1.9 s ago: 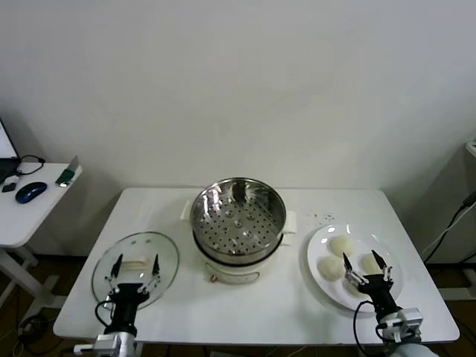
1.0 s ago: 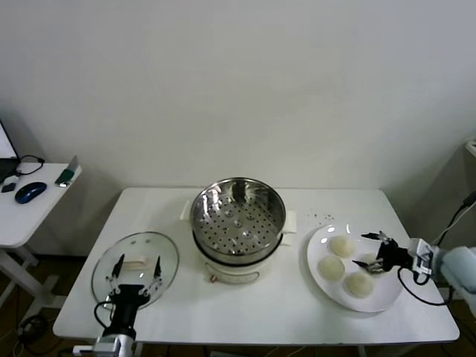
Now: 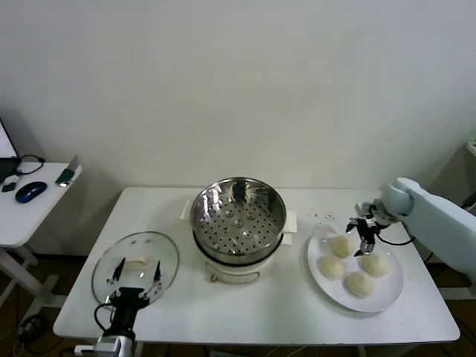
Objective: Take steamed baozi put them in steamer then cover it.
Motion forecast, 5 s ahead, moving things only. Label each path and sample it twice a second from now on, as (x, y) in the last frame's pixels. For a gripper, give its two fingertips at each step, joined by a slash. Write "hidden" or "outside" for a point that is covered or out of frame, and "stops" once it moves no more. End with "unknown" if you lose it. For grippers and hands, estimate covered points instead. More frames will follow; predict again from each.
white baozi: (342, 246) (342, 246) (341, 245) (330, 209) (295, 183) (261, 186) (244, 199) (242, 203) stops
robot's left gripper: (124, 258)/(158, 261) (122, 261)/(156, 264) (119, 264)/(154, 266) (120, 268)/(154, 270) (120, 269)/(155, 271) (118, 268)/(153, 269) (117, 267)/(152, 268) (115, 272)/(150, 271) (111, 275)/(147, 274) (112, 275)/(147, 273) (106, 276)/(142, 274)
robot's right gripper: (348, 233)/(356, 257) (341, 234)/(350, 257) (340, 237)/(348, 256) (330, 207)/(342, 225) (284, 170)/(305, 181) (244, 185)/(267, 188) (234, 199)/(257, 199) (232, 201)/(257, 203) (248, 180)/(274, 189) (303, 182)/(315, 207) (332, 237)/(339, 264)

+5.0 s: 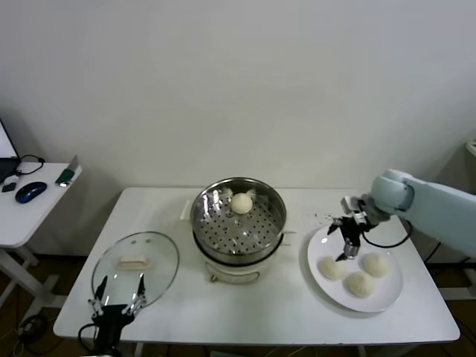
white baozi: (332, 268) (332, 268) (332, 268) (332, 261) (301, 236) (263, 207) (237, 194) (229, 207) (222, 219) stops
robot's left gripper: (106, 276)/(142, 274) (107, 281)/(142, 280) (107, 281)/(142, 280) (108, 283)/(143, 282) (113, 282)/(149, 282) (120, 277)/(156, 279) (120, 274)/(155, 278) (121, 272)/(156, 276) (121, 273)/(156, 277) (126, 270)/(160, 275) (124, 274)/(159, 278)
robot's right gripper: (332, 237)/(339, 264) (338, 252)/(345, 278) (332, 256)/(339, 280) (333, 253)/(338, 274) (326, 205)/(331, 225) (274, 173)/(278, 193) (228, 194)/(233, 215) (221, 210)/(226, 230) (223, 207)/(230, 231) (279, 189)/(287, 214) (333, 232)/(344, 259)

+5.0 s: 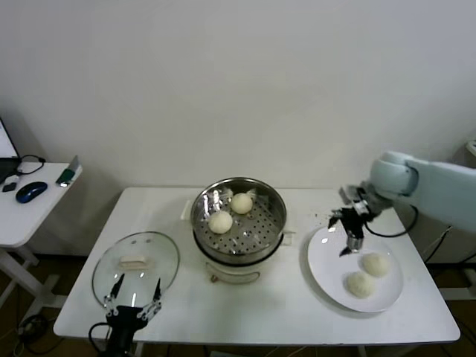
white baozi: (360, 284) (360, 284) (360, 284) (360, 284) (358, 276) (333, 259) (292, 239) (252, 219) (239, 242) stops
robot's left gripper: (124, 274)/(159, 278) (122, 278)/(157, 282) (122, 281)/(157, 285) (123, 282)/(158, 286) (123, 284)/(157, 287) (125, 286)/(160, 289) (123, 287)/(157, 290) stops
robot's right gripper: (333, 232)/(344, 259) (357, 265)/(368, 294) (362, 272)/(373, 300) (359, 270)/(369, 297) (358, 270)/(368, 293) (334, 226)/(352, 245) (283, 196)/(307, 205) (241, 217)/(267, 218) (228, 241)/(255, 239) (227, 230)/(256, 229) (262, 192)/(285, 209)

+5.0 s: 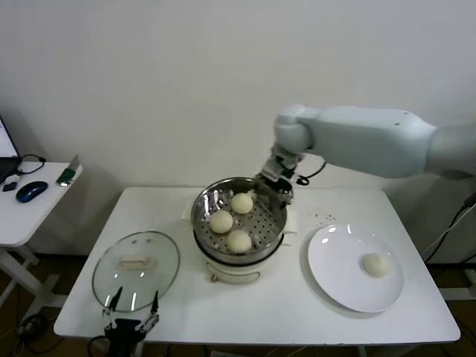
white baozi: (376, 265) (376, 265) (376, 265) (375, 263) (375, 262) (366, 252) (326, 207) (286, 185) (262, 203) (261, 218) (261, 221)
robot's left gripper: (122, 287)/(156, 290) (120, 286)/(155, 289) (121, 289)/(156, 292) (122, 290)/(156, 293) (122, 290)/(156, 293) (123, 289)/(157, 292) (135, 289)/(169, 293) (142, 286)/(176, 290) stops
robot's right gripper: (262, 192)/(285, 209) (331, 206)/(342, 231) (372, 243)/(381, 270) (381, 253)/(389, 279) (375, 254)/(383, 278) (373, 248)/(379, 268) (338, 192)/(341, 211) (283, 173)/(286, 192) (265, 196)/(269, 216) (263, 209)/(268, 231) (265, 200)/(270, 224)

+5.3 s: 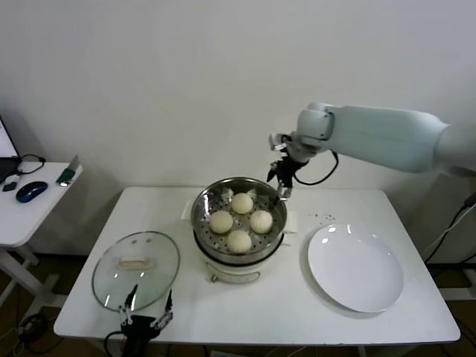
glass lid with white handle: (135, 271) (135, 271) (135, 271) (135, 271) (135, 271) (135, 271) (135, 271) (135, 271) (130, 269) (120, 263) (114, 238)
robot's left gripper: (137, 284)/(170, 289) (129, 280)/(163, 284) (119, 273)/(153, 278) (110, 257)/(140, 271) (118, 249)/(132, 268) (128, 246)/(135, 265) (130, 239)/(136, 257) (130, 236)/(134, 251) (134, 241)/(135, 246) (120, 235)/(121, 237) (104, 206)/(105, 208)
robot's right gripper: (272, 181)/(277, 205) (289, 167)/(287, 193) (314, 168)/(301, 192) (330, 182)/(310, 199) (357, 209)/(334, 219) (374, 227)/(349, 234) (382, 237)/(356, 242) (382, 243)/(356, 249) (387, 242)/(361, 248) (389, 241)/(363, 248) (384, 238)/(358, 246)

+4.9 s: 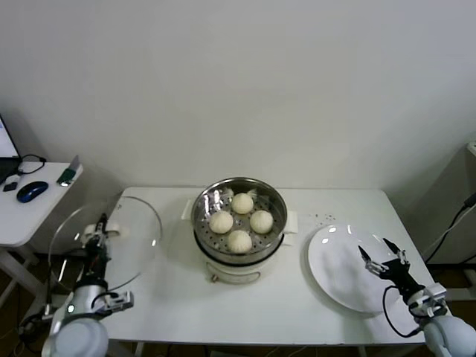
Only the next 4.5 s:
glass lid with white handle: (106, 245) (145, 213) (202, 208) (237, 211) (238, 213) stops
robot's left gripper: (104, 213)/(105, 215) (143, 181)/(144, 183) (203, 176)/(203, 178) (235, 180)/(236, 183) (242, 182)/(242, 184) (240, 185)/(240, 187) (240, 186)/(240, 188) (236, 184)/(237, 193) (221, 180)/(226, 202) (176, 189)/(193, 210)
robot's right gripper: (385, 239)/(359, 247) (378, 231)/(353, 239) (380, 229)/(355, 237) (382, 228)/(357, 236) (382, 227)/(357, 235) (380, 225)/(356, 234) (380, 226)/(355, 235) (379, 227)/(354, 236) (382, 228)/(357, 237) (377, 226)/(352, 234)

